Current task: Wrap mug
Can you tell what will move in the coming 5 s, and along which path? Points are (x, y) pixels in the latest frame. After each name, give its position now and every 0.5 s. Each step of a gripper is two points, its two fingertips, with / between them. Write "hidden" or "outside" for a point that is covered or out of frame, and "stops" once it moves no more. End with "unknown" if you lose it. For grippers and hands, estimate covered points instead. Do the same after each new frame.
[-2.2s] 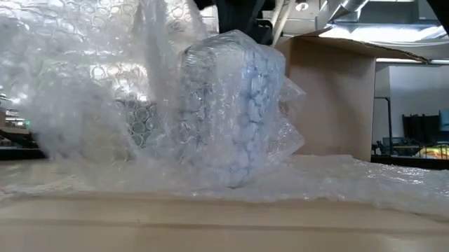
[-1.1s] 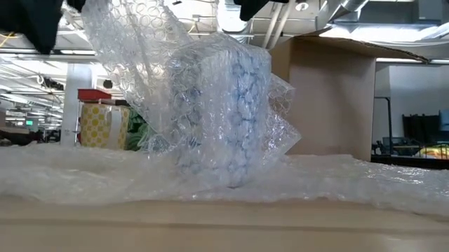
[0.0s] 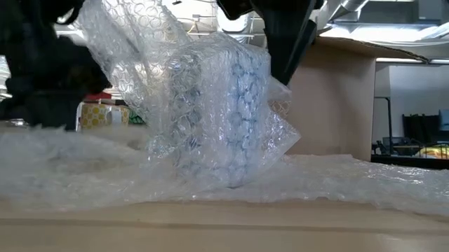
blue patterned white mug: (216, 115) (207, 115) (198, 114) (199, 113) (199, 113) (199, 113) (199, 112) (194, 112) (195, 112) (201, 112) (200, 112)
clear bubble wrap sheet: (151, 120) (138, 109) (127, 104) (138, 117) (140, 120) (140, 119) (132, 111) (124, 103) (124, 104) (126, 109) (125, 111)
left gripper: (60, 137)/(69, 135) (86, 69)/(94, 69) outside (25, 38)/(46, 46) (42, 126)/(59, 126) (55, 150)/(67, 148) (87, 85)/(102, 85) (112, 25)/(127, 26) (132, 13)/(146, 14) (159, 11)/(173, 11) (166, 27)/(180, 27)
right gripper: (279, 85)/(286, 85) (263, 92)/(274, 92) (251, 98)/(264, 99) (250, 96)/(264, 96) (252, 94)/(265, 94) (252, 93)/(264, 93) (250, 92)/(263, 92) (244, 89)/(258, 89) (237, 62)/(252, 62) (230, 21)/(247, 21) (217, 23)/(234, 24)

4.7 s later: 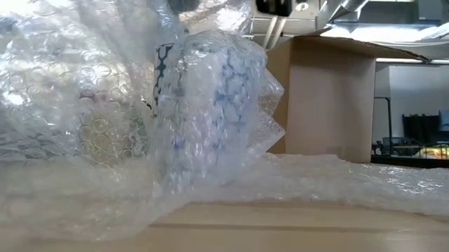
blue patterned white mug: (203, 112) (199, 112) (198, 112) (200, 113) (204, 112) (203, 113) (212, 112) (211, 112) (210, 112) (217, 112) (214, 112)
clear bubble wrap sheet: (126, 111) (125, 110) (123, 108) (125, 101) (127, 99) (125, 100) (128, 102) (131, 102) (128, 104) (129, 106) (128, 114)
left gripper: (168, 11)/(182, 11) (161, 31)/(175, 31) (132, 32)/(150, 32) (121, 36)/(138, 35) (78, 16)/(98, 13) (72, 19)/(97, 11) (107, 31)/(135, 17) (117, 31)/(145, 17) (105, 31)/(140, 16) (93, 34)/(137, 20) (135, 45)/(166, 36)
right gripper: (228, 7)/(246, 7) (216, 30)/(232, 32) (225, 42)/(240, 44) (212, 22)/(227, 22) (230, 54)/(243, 57) (228, 55)/(242, 59) (229, 50)/(243, 53) (228, 43)/(243, 45) (221, 34)/(237, 35) (238, 53)/(252, 57) (243, 52)/(257, 54)

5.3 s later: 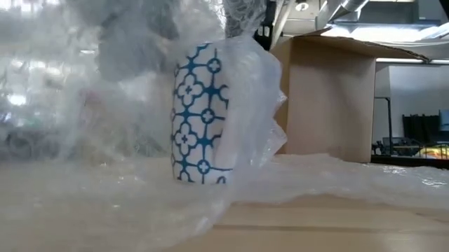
blue patterned white mug: (219, 112) (228, 112) (227, 112) (220, 112) (221, 112) (223, 112) (223, 112) (220, 112) (218, 112) (220, 112) (223, 112)
clear bubble wrap sheet: (128, 118) (143, 101) (145, 109) (133, 130) (135, 130) (144, 130) (146, 130) (177, 133) (183, 133) (207, 118) (217, 109)
left gripper: (140, 59)/(172, 39) (129, 43)/(158, 33) (95, 37)/(127, 23) (94, 24)/(127, 13) (67, 17)/(112, 7) (66, 17)/(109, 7) (61, 12)/(109, 4) (60, 7)/(109, 2) stops
right gripper: (230, 31)/(244, 31) (251, 54)/(265, 55) (250, 50)/(264, 52) (230, 32)/(244, 34) (232, 35)/(246, 37) (234, 39)/(248, 39) (229, 39)/(243, 39) (234, 38)/(248, 38) (230, 36)/(244, 36) (219, 33)/(235, 33) (214, 33)/(232, 33)

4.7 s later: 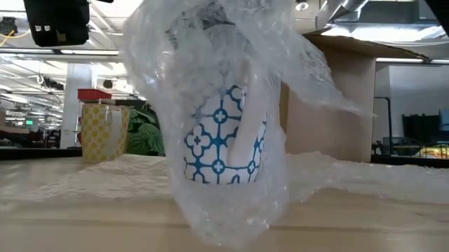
blue patterned white mug: (222, 112) (224, 112) (229, 112) (234, 113) (232, 112) (224, 112) (216, 112) (220, 112) stops
clear bubble wrap sheet: (224, 105) (210, 112) (232, 101) (253, 90) (248, 86) (235, 97) (221, 112) (233, 94) (235, 96) (224, 114) (226, 116)
left gripper: (60, 7)/(109, 2) (62, 6)/(110, 1) (62, 6)/(111, 0) (63, 6)/(112, 0) (63, 4)/(112, 0) (77, 13)/(95, 8) (95, 23)/(74, 17) (81, 14)/(60, 11) outside (154, 16)/(127, 26) (201, 39)/(168, 58)
right gripper: (210, 31)/(228, 31) (217, 35)/(235, 35) (230, 51)/(246, 51) (242, 67)/(256, 67) (240, 64)/(254, 64) (221, 42)/(237, 41) (200, 15)/(217, 14) (224, 46)/(239, 46) (232, 51)/(247, 51) (228, 39)/(244, 39) outside

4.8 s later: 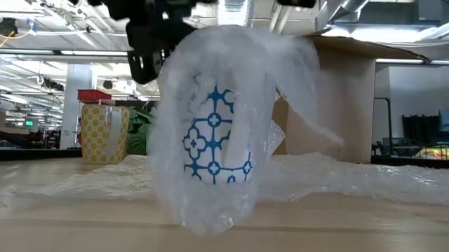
blue patterned white mug: (220, 113) (226, 117) (233, 121) (234, 121) (239, 123) (246, 122) (252, 120) (247, 121) stops
clear bubble wrap sheet: (222, 118) (231, 114) (240, 111) (247, 109) (250, 113) (261, 117) (269, 120) (261, 121) (255, 122) (251, 123) (251, 121)
left gripper: (196, 31)/(165, 49) (209, 51)/(172, 72) (221, 70)/(179, 94) (219, 70)/(177, 94) (218, 46)/(161, 63) (219, 61)/(161, 75) (219, 74)/(160, 84) (210, 73)/(153, 78) (203, 76)/(149, 77) (192, 79)/(142, 76) (181, 68)/(132, 67)
right gripper: outside outside (298, 7)/(316, 4) (249, 49)/(270, 50) (274, 77)/(291, 77) (270, 85)/(285, 85) (265, 89)/(280, 89) (259, 81)/(274, 81) (253, 78)/(269, 78) (255, 96)/(271, 96) (257, 99)/(271, 99)

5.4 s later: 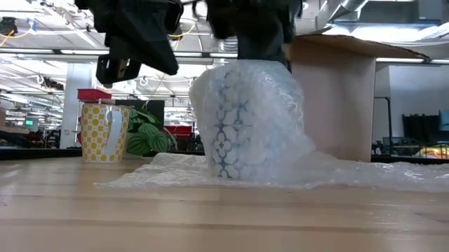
clear bubble wrap sheet: (251, 122) (253, 122) (251, 122) (253, 122) (257, 122) (258, 122) (261, 121) (275, 115) (335, 88) (395, 60) (443, 39)
left gripper: (175, 74)/(128, 70) (143, 80)/(102, 67) (139, 67)/(95, 59) (91, 56)/(54, 45) (84, 50)/(46, 39) (83, 31)/(46, 24) (77, 26)/(42, 19) (72, 25)/(39, 17) outside outside outside
right gripper: (251, 87)/(267, 87) (249, 105)/(263, 105) (246, 27)/(267, 20) (246, 86)/(261, 85) (239, 76)/(257, 76) (240, 78)/(256, 78) (240, 89)/(254, 89) (252, 94)/(266, 94) (319, 73)/(331, 71) (385, 52)/(396, 49) (438, 35)/(448, 31)

